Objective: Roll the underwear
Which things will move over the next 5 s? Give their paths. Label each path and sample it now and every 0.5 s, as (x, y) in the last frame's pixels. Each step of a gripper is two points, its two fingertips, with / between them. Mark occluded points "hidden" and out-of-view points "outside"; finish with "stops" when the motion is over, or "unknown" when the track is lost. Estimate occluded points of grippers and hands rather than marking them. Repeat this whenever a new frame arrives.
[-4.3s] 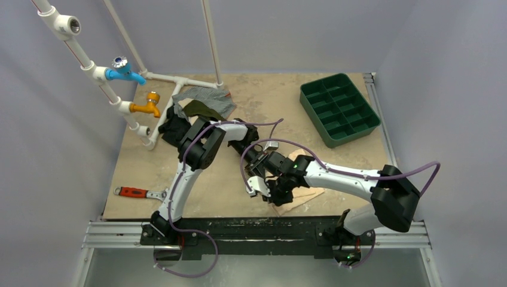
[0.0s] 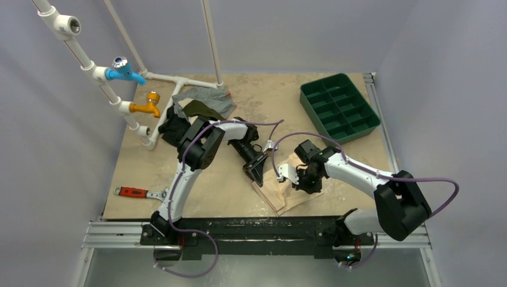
beige underwear: (288, 186) (288, 186) (288, 186) (288, 186) (288, 186) (287, 185) (285, 184) (283, 183) (281, 182) (279, 181) (277, 180)
robot's right gripper: (308, 193)/(308, 193) (311, 193)/(311, 193) (314, 192)/(314, 192) (317, 192)/(317, 191) (304, 185)/(303, 178) (281, 206)/(280, 201) (279, 212)/(277, 208) (279, 212)/(278, 207) (278, 209)/(278, 209) stops

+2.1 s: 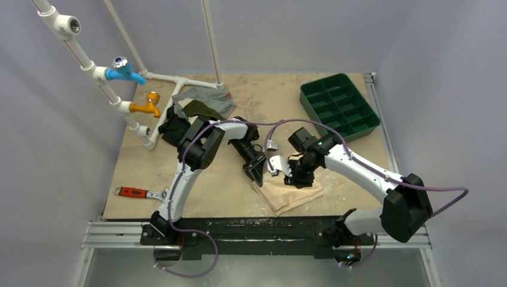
beige underwear: (288, 186) (286, 185) (284, 184) (283, 183) (281, 182) (279, 181) (277, 180) (275, 179) (273, 178) (271, 178) (269, 177)
robot's left gripper: (261, 186)/(261, 186) (262, 185)/(262, 185) (262, 185)/(262, 185) (262, 185)/(262, 185) (262, 185)/(262, 185) (262, 185)/(262, 184) (262, 185)/(262, 184) (262, 185)/(262, 184) (257, 177)/(257, 177) (246, 171)/(246, 172) (239, 172)/(242, 174)
robot's right gripper: (297, 188)/(296, 182) (280, 210)/(278, 205) (278, 211)/(277, 206) (279, 211)/(278, 207) (277, 209)/(277, 209) (272, 211)/(272, 211) (276, 212)/(276, 211) (284, 208)/(283, 202) (299, 189)/(301, 179) (296, 186)/(299, 174) (293, 182)/(295, 172)

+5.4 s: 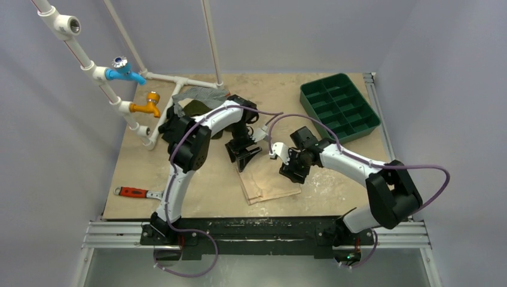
robot's left gripper: (234, 163)/(241, 172) (226, 153)/(234, 164) (221, 155)/(231, 167) (221, 157)/(230, 170) (218, 158)/(228, 172) (230, 170)/(234, 189) (242, 185)/(241, 200) (242, 189)/(241, 203) (244, 190)/(243, 203) (245, 185)/(244, 202) (244, 189)/(244, 199)
robot's right gripper: (292, 181)/(295, 170) (293, 188)/(294, 176) (296, 197)/(296, 186) (295, 192)/(295, 190) (287, 191)/(287, 191) (283, 182)/(283, 182) stops

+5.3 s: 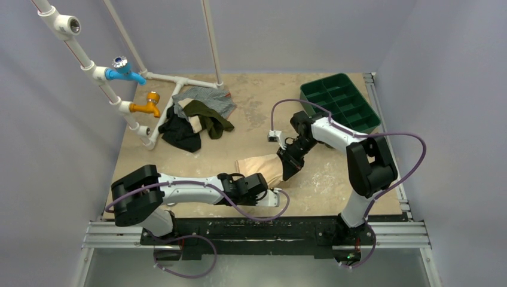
robot's left gripper: (244, 195)/(244, 195) (243, 195)/(243, 195) (240, 196)/(240, 196) (241, 195)/(241, 195) (239, 190)/(239, 190) (239, 184)/(239, 184) (238, 179)/(238, 179) stops
robot's right gripper: (284, 179)/(284, 179) (286, 181)/(286, 181) (289, 182)/(289, 182) (293, 185)/(293, 185) (289, 177)/(289, 177) (288, 171)/(288, 171) (288, 170)/(288, 170) (286, 169)/(286, 169) (287, 166)/(288, 165) (287, 154)/(289, 152) (285, 164)/(285, 162)

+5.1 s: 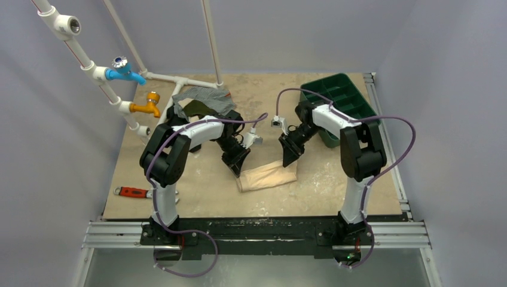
robot's left gripper: (239, 177)/(239, 177) (238, 176)/(238, 176) (237, 176)/(237, 176) (237, 176)/(237, 176) (236, 173)/(238, 175) (232, 168)/(239, 176) (245, 180)/(248, 185) (247, 180)/(252, 184) (247, 181)/(254, 183) (248, 182)/(255, 183) (247, 172)/(254, 175)
robot's right gripper: (283, 166)/(284, 165) (282, 171)/(283, 170) (283, 167)/(284, 166) (281, 162)/(282, 161) (284, 152)/(285, 151) (288, 168)/(289, 166) (281, 173)/(281, 172) (278, 169)/(279, 168) (279, 168)/(280, 168) (284, 158)/(285, 158) (289, 166)/(289, 165)

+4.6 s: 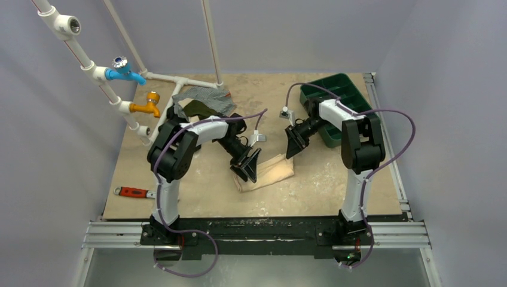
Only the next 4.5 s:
beige underwear: (265, 173) (264, 172) (264, 171) (264, 171) (264, 171) (264, 172) (264, 172) (263, 165) (263, 154) (262, 151)
robot's left gripper: (248, 181)/(256, 182) (244, 170)/(251, 174) (229, 163)/(236, 174) (213, 158)/(224, 174) (193, 144)/(210, 161) (191, 138)/(208, 156) (192, 140)/(209, 157) (193, 140)/(209, 157) (191, 137)/(208, 154) (188, 135)/(206, 152)
robot's right gripper: (286, 158)/(287, 157) (289, 168)/(290, 166) (289, 156)/(291, 155) (275, 136)/(277, 133) (288, 125)/(303, 110) (296, 149)/(311, 134) (281, 161)/(292, 143) (281, 157)/(292, 139) (271, 133)/(278, 114) (255, 131)/(263, 110)

